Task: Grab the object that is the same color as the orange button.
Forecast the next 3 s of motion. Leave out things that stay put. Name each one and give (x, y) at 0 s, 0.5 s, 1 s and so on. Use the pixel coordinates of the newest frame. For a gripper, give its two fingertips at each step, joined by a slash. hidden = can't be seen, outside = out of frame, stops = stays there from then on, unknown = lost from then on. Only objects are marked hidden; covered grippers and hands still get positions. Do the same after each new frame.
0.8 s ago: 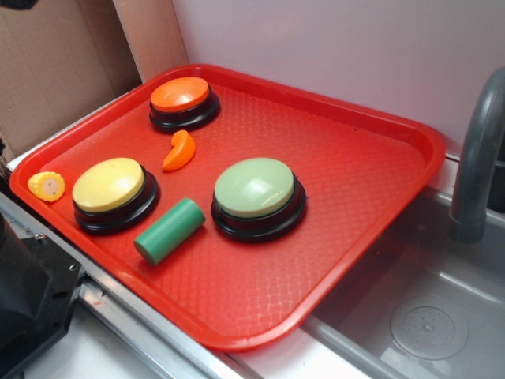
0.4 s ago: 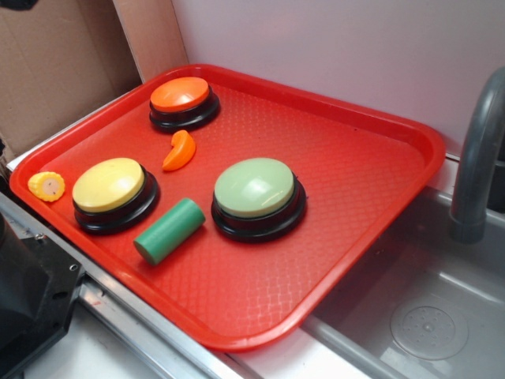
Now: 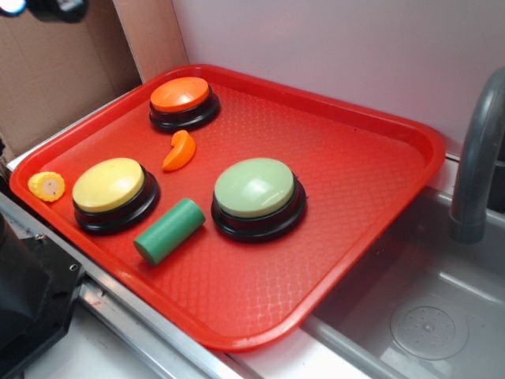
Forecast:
orange toy fruit slice: (180, 151) (180, 151) (180, 151) (180, 151) (180, 151) (171, 153) (168, 158)
robot's right gripper: (29, 23)/(78, 26) (96, 67)/(151, 68) (142, 112)/(194, 113) (158, 144)/(209, 143) (160, 161)/(208, 159) (168, 164)/(195, 162) (166, 167)/(193, 165)

